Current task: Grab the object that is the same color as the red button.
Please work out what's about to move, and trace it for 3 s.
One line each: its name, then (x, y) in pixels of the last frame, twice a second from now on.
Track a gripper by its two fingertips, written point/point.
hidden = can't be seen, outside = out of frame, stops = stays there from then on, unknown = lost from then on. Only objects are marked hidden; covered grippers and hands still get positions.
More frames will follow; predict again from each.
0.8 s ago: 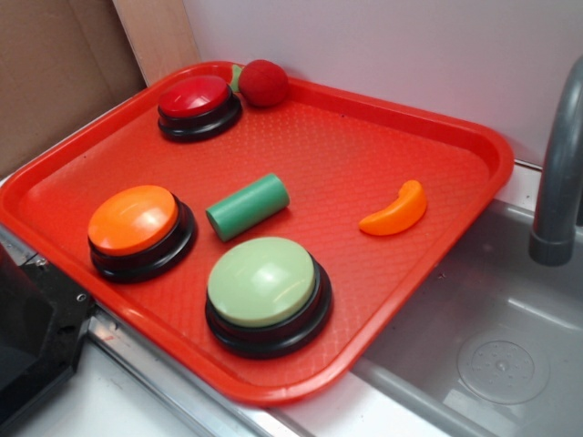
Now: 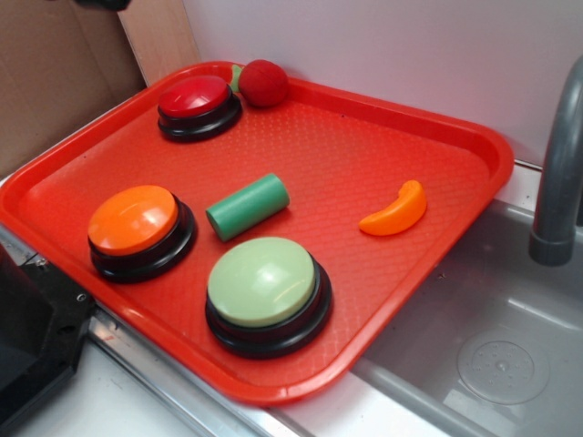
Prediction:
red plush strawberry: (261, 83) (261, 83) (261, 83) (261, 83) (252, 75) (233, 62) (176, 38)
robot's right gripper: (62, 8)/(115, 18) (170, 45)/(217, 61) (228, 66)/(269, 91) (247, 74)/(284, 102) (248, 81)/(276, 103) (241, 55)/(265, 72) (195, 35)/(222, 45)

